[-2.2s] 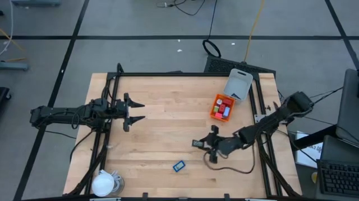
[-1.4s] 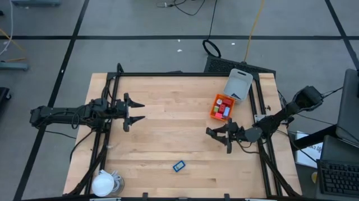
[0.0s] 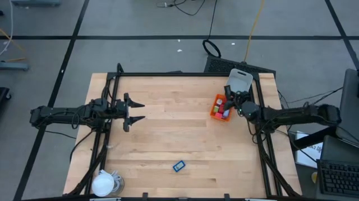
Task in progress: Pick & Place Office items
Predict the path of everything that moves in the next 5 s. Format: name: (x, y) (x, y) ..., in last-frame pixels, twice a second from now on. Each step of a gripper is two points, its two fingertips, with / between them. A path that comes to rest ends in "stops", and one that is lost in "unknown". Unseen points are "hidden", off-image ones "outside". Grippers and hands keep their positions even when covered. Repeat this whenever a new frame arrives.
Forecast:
black stamp: (231, 93) hidden hidden hidden (238, 92) stops
robot's right gripper: (226, 93)/(230, 92) (232, 91)/(236, 91) (236, 92)/(241, 92) (235, 92)/(241, 91) (221, 92)/(224, 90) (218, 116)/(216, 112) (213, 143)/(209, 137) (196, 174)/(192, 167) (182, 175)/(178, 164) (181, 169)/(178, 160) (183, 170)/(180, 162)

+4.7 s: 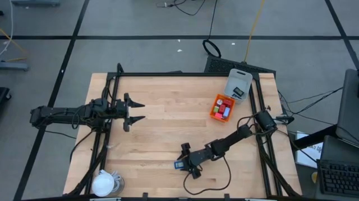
blue stamp: (179, 165) (179, 165) (180, 166) (180, 166) (180, 166) (180, 166) (182, 164) (185, 162) (194, 159) (214, 147) (218, 134)
robot's right gripper: (182, 171)/(179, 161) (184, 169)/(181, 162) (183, 168)/(181, 161) (183, 167)/(181, 161) (183, 167)/(181, 161) (183, 167)/(181, 161) (183, 167)/(181, 161) (185, 165)/(183, 159) (194, 162)/(192, 156) (214, 151)/(212, 145) (218, 139)/(216, 133)

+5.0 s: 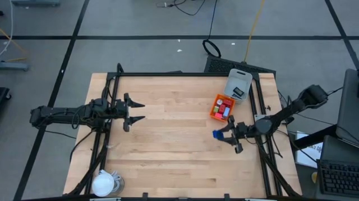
blue stamp: (218, 134) (222, 113) (226, 103) (229, 94) (233, 84) (235, 87) (236, 89) (236, 91) (236, 92) hidden (236, 94)
robot's right gripper: (218, 139)/(216, 133) (220, 117)/(221, 112) (229, 97)/(233, 94) (238, 87)/(243, 86) (231, 86)/(236, 84) (231, 88)/(236, 86) (237, 93)/(242, 92) (236, 94)/(241, 92) (234, 93)/(241, 91) (221, 85)/(225, 84) (212, 107)/(212, 105)

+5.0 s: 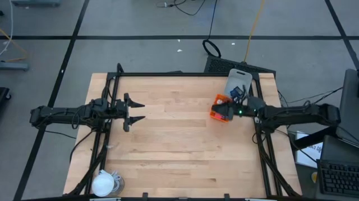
robot's right gripper: (212, 107)/(212, 105) (214, 147)/(212, 143) (226, 144)/(221, 137) (231, 128)/(229, 119) (237, 122)/(235, 113) (236, 121)/(234, 113) (230, 123)/(229, 114) (226, 123)/(226, 115) (224, 126)/(224, 117) stops

